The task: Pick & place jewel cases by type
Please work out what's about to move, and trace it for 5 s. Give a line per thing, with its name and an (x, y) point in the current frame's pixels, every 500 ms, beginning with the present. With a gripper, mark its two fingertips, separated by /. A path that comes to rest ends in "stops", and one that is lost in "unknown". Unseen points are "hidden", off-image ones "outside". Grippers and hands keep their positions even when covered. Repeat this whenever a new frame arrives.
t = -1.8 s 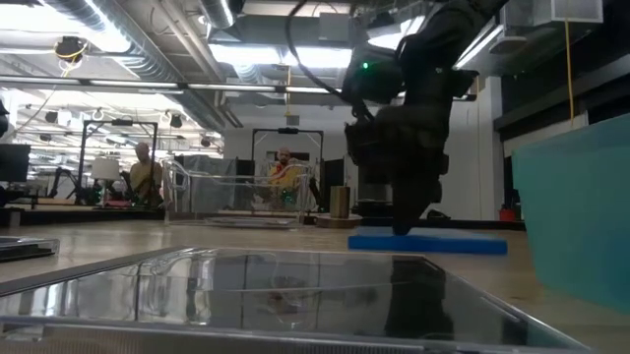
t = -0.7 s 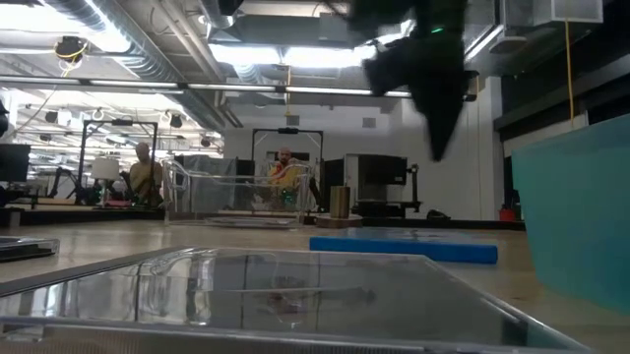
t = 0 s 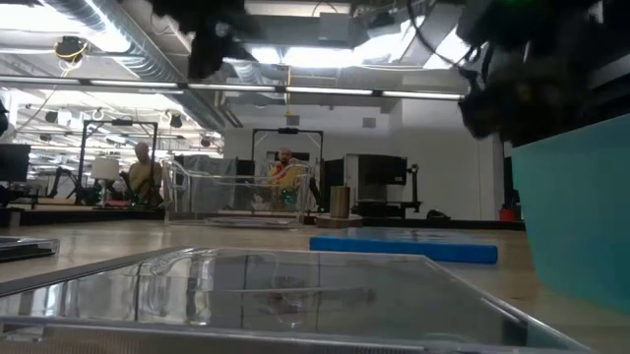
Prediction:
blue plastic disc case: (404, 245) (404, 245) (404, 245) (378, 243) (372, 243) (371, 243) (344, 227) (340, 206) (348, 201) (358, 196) (353, 182)
robot's left gripper: (258, 63)/(263, 43) (242, 159)/(253, 144) (268, 188)/(282, 170) (267, 210)/(283, 191) (276, 239)/(300, 212) (272, 244)/(303, 209) (287, 235)/(316, 204) (324, 201)/(347, 169) (329, 194)/(350, 161) (335, 184)/(343, 171) (341, 168)/(343, 166)
robot's right gripper: (529, 210)/(529, 210) (510, 252)/(510, 252) (478, 256)/(478, 256) (414, 255)/(414, 255) (414, 252)/(414, 252) (414, 252)/(414, 252) (412, 251)/(412, 251) (409, 249)/(409, 249) (409, 249)/(409, 249) (409, 249)/(409, 249) (419, 248)/(419, 249)

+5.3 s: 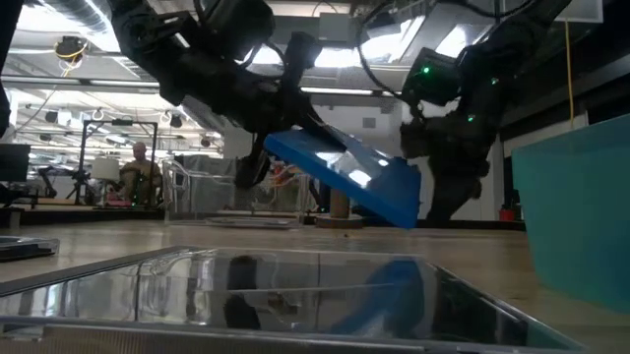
robot's left gripper: (342, 151)/(343, 149) (338, 74)/(339, 72) outside outside outside outside outside outside outside outside outside
robot's right gripper: (430, 225)/(430, 225) (434, 159)/(434, 160) (448, 102)/(448, 102) (459, 25)/(459, 26) outside stops

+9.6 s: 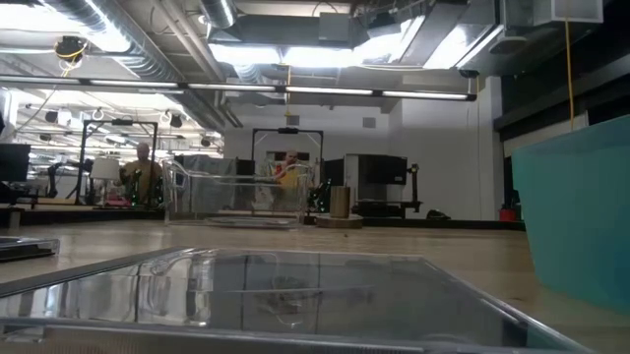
blue plastic disc case: hidden hidden hidden hidden (392, 2) (375, 4) (386, 1) hidden hidden hidden (494, 8)

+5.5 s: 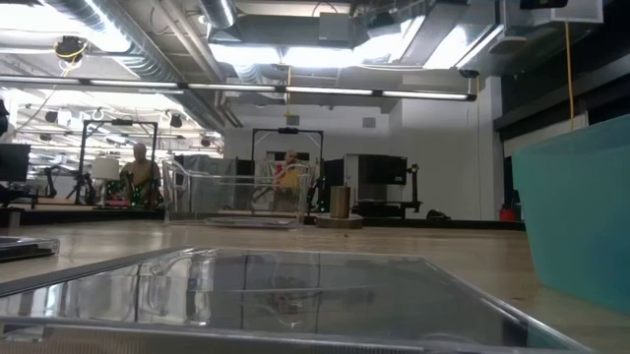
blue plastic disc case: hidden hidden hidden hidden hidden hidden (621, 57) (611, 20) (613, 112) hidden hidden
robot's right gripper: outside outside outside outside outside outside outside outside outside (484, 33)/(470, 45) (404, 6)/(409, 8)

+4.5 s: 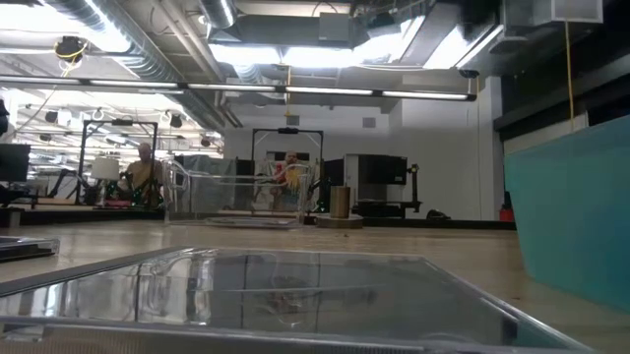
clear jewel case with black tray: (22, 248) (22, 248) (22, 248) (22, 248) (22, 248) (75, 246) (117, 239) (120, 239) (122, 239) (158, 237) (221, 234)
robot's left gripper: outside outside (151, 75)/(154, 68) outside outside (152, 230)/(152, 230) (239, 212)/(239, 212) (157, 198)/(157, 198) outside (0, 256)/(0, 256) (246, 202)/(246, 202)
robot's right gripper: (484, 33)/(470, 45) (404, 6)/(409, 8) (400, 63)/(404, 70) (393, 79)/(393, 83) (393, 86)/(391, 90) (400, 95)/(397, 98) (402, 98)/(399, 100) (404, 102)/(401, 104) (401, 105)/(399, 107) (406, 108)/(402, 110) (407, 109)/(403, 112)

